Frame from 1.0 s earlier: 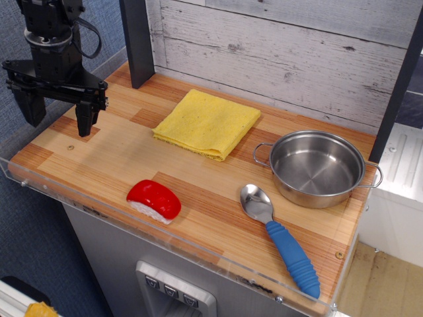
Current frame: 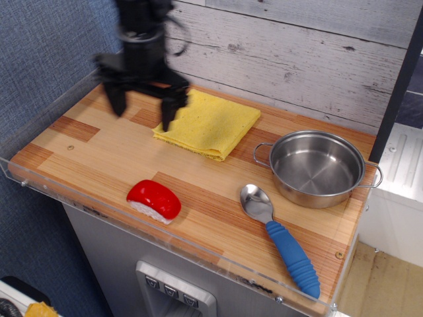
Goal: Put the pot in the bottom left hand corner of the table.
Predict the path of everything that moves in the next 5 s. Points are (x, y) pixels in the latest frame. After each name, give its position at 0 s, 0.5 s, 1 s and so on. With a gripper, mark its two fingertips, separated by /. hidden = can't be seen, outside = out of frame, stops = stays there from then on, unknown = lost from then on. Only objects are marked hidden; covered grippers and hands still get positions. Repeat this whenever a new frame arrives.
silver metal pot: (317, 168) (317, 168) (317, 168) (317, 168) (317, 168) (321, 170) (323, 166) (291, 150) (219, 132) (162, 135) (116, 133)
black robot gripper: (119, 116)/(165, 130) (196, 111)/(237, 130) (254, 118)/(292, 140) (265, 135)/(300, 157) (274, 146)/(303, 164) (282, 152)/(291, 157) (279, 151)/(286, 155) (246, 134)/(253, 138) (173, 119)/(180, 123) (116, 128)/(124, 131) (68, 131)/(77, 135)

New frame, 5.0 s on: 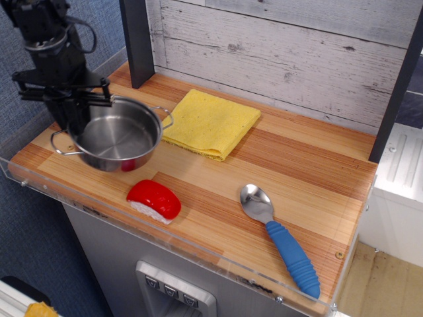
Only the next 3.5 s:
silver metal pot: (116, 133) (97, 143) (81, 147) (65, 148) stops
black robot gripper: (68, 131)/(77, 135) (50, 145)/(59, 148) (38, 154)/(47, 156) (13, 154)/(32, 158) (0, 135)/(43, 147) (30, 116)/(81, 130) (93, 106)/(143, 124) (148, 110)/(199, 129)

